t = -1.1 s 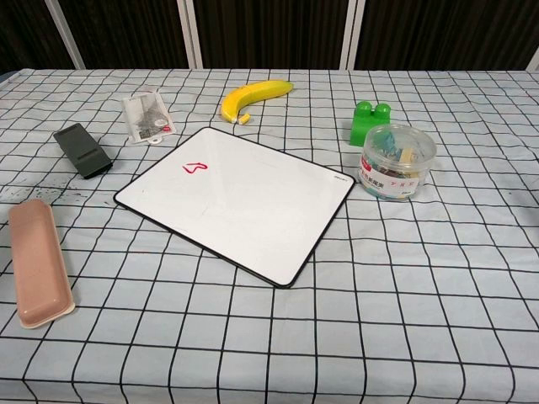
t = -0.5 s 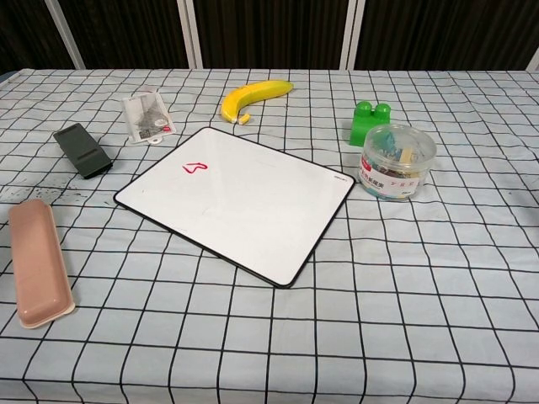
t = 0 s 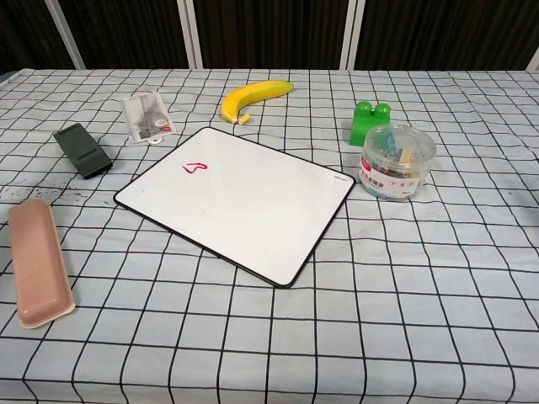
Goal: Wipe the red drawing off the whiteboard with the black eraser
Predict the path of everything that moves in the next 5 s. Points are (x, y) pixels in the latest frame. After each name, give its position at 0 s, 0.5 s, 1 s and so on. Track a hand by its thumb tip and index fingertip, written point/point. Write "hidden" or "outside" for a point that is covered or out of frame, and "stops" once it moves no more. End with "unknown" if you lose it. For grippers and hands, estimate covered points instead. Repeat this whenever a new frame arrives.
black eraser: (83, 151) (83, 151) (83, 151) (83, 151) (83, 151) (83, 151) (80, 151) (89, 141) (120, 124) (160, 111) (187, 128)
five-fingered robot hand: outside outside outside outside (56, 162)/(97, 112) (68, 166)/(102, 131) (74, 167)/(94, 140) (82, 155)/(101, 130) (110, 139)/(131, 113) (148, 123)/(169, 98) (177, 135)/(199, 113)

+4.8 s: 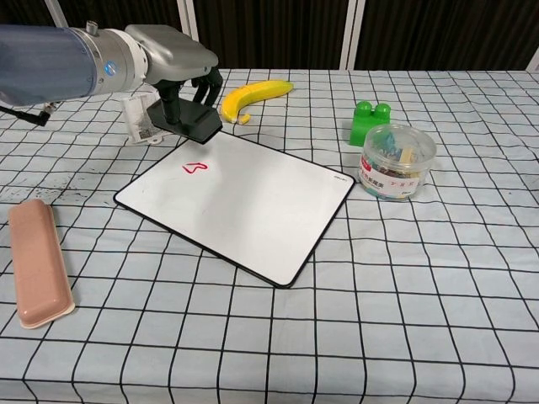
black eraser: (185, 120) (190, 139) (198, 148) (199, 154) (188, 159) (184, 157) (204, 148) (184, 119) (88, 116) (79, 134) (83, 146)
five-fingered robot hand: (174, 127)/(196, 105) (181, 146)/(202, 125) (190, 158)/(210, 135) (191, 166)/(212, 141) (181, 173)/(203, 147) (178, 173)/(200, 146) (198, 162)/(220, 136) (178, 135)/(200, 106) (87, 136)/(108, 104) (76, 151)/(96, 123) (75, 159)/(106, 125)

